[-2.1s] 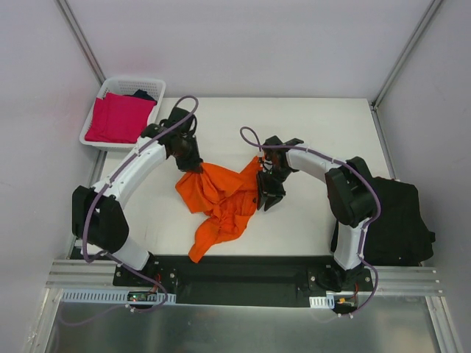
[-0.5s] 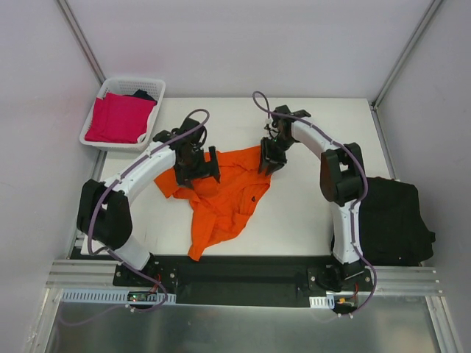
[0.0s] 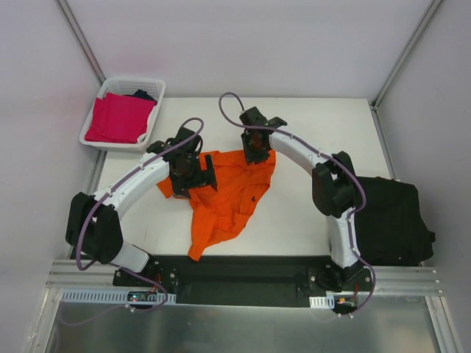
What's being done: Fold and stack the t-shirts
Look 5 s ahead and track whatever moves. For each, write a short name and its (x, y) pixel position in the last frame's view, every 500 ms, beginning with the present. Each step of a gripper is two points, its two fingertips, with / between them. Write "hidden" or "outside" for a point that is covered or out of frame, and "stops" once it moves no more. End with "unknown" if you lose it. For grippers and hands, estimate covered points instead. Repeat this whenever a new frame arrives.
orange t-shirt: (222, 194) (222, 194) (222, 194) (222, 194) (222, 194) (222, 194) (222, 194) (222, 193) (224, 191) (230, 186) (237, 181)
robot's left gripper: (192, 196)/(217, 189) (190, 197)/(215, 189) (188, 200)/(213, 192) (188, 201)/(214, 194) (190, 199)/(216, 192) (190, 200)/(215, 192) (189, 200)/(215, 193) (189, 200)/(215, 193) (191, 197)/(217, 190) (194, 192)/(220, 185) (198, 188)/(224, 182)
robot's right gripper: (250, 164)/(256, 163) (256, 175)/(262, 174) (249, 169)/(255, 168) (246, 166)/(252, 165) (245, 164)/(251, 163) (245, 167)/(250, 166) (246, 169)/(248, 169) (247, 169)/(247, 169) (251, 161)/(251, 161) (263, 141)/(263, 141) (264, 163)/(264, 163)

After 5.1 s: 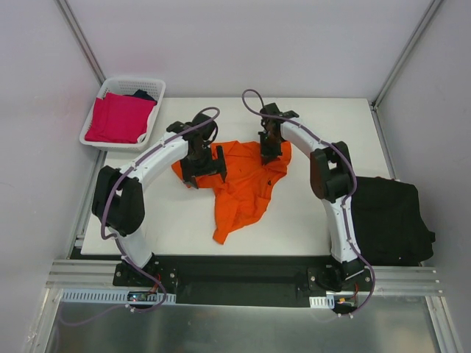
orange t-shirt: (238, 180) (249, 186) (251, 186) (249, 187) (248, 188) (234, 199) (232, 208) stops
robot's left gripper: (199, 187)/(224, 180) (202, 182)/(227, 176) (205, 181)/(230, 175) (245, 178)/(249, 177) (237, 188)/(237, 188) (215, 199)/(216, 199) (220, 209)/(222, 208) (227, 196)/(231, 195) (226, 201)/(230, 200) stops
robot's right gripper: (264, 164)/(264, 164) (279, 177)/(280, 177) (278, 157)/(281, 157) (275, 172)/(277, 172) (283, 174)/(285, 174) (279, 177)/(281, 176) (274, 189)/(278, 189) (275, 194)/(280, 193) (260, 184)/(265, 184) (264, 199)/(269, 199) (260, 193)/(265, 193)

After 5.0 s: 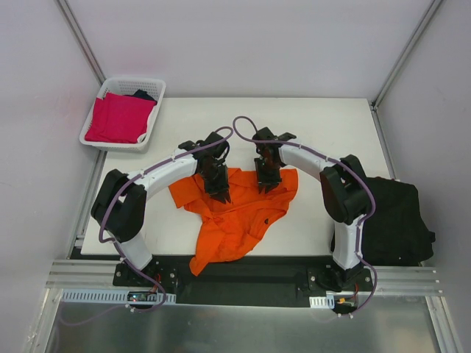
orange t-shirt: (232, 208) (232, 208) (232, 208) (234, 205) (238, 200) stops
robot's left gripper: (227, 202)/(230, 201) (226, 203)/(229, 202) (226, 203)/(230, 202) (232, 190)/(236, 189) (229, 189)/(233, 188) (229, 189)/(233, 188) (236, 186)/(239, 185) (229, 194)/(233, 193) stops
robot's right gripper: (260, 192)/(265, 192) (261, 194)/(265, 194) (263, 194)/(263, 194) (264, 153)/(264, 153) (282, 144)/(282, 144) (280, 143)/(286, 145) (288, 185)/(295, 187) (273, 180)/(280, 180) (270, 177)/(276, 177) (276, 173)/(282, 174) (277, 173)/(283, 174)

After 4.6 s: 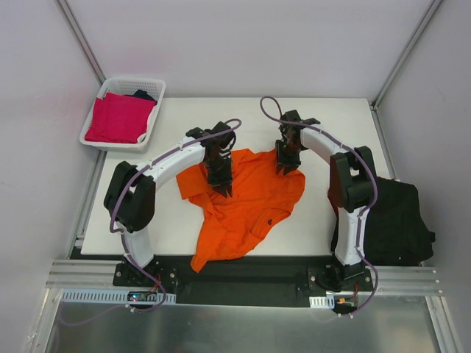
robot's left gripper: (228, 196)/(232, 195) (229, 195)/(233, 194) (230, 195)/(233, 194) (230, 195)/(233, 194) (227, 198)/(231, 197) (225, 200)/(228, 199) (221, 190)/(236, 189) (204, 181)/(227, 178) (215, 179)/(218, 178) (217, 174)/(221, 173) (203, 132)/(210, 129)
robot's right gripper: (277, 173)/(283, 173) (277, 173)/(283, 174) (277, 176)/(279, 176) (281, 166)/(281, 166) (298, 154)/(298, 154) (306, 150)/(308, 150) (301, 159)/(305, 160) (273, 176)/(278, 176) (275, 178)/(280, 178) stops

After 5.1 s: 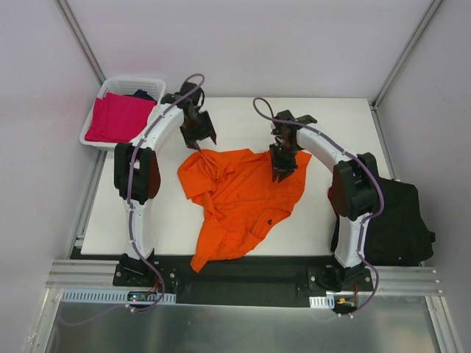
robot's left gripper: (202, 150)/(215, 144) (211, 184)/(221, 182) (216, 179)/(219, 178) (218, 177)/(218, 176) (213, 133)/(213, 133) (207, 144)/(208, 144) (190, 148)/(209, 138) (205, 154)/(224, 147) (205, 151)/(223, 146) (206, 146)/(212, 144) (203, 140)/(204, 140)
robot's right gripper: (274, 181)/(278, 181) (268, 181)/(273, 181) (269, 183)/(273, 183) (270, 184)/(274, 184) (270, 186)/(275, 186) (277, 204)/(281, 204) (275, 208)/(280, 208) (266, 208)/(270, 207) (274, 214)/(279, 213) stops

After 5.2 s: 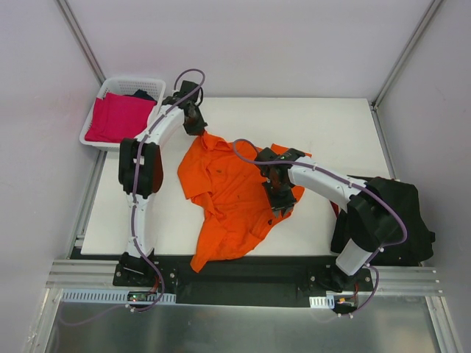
robot's left gripper: (202, 134)/(202, 134) (200, 130)/(200, 130) (189, 122)/(189, 122) (181, 122)/(197, 107) (198, 151)/(212, 142) (193, 145)/(209, 136) (185, 127)/(200, 118) (174, 128)/(189, 119) (181, 135)/(193, 128) (187, 132)/(187, 131) (203, 106)/(203, 106)

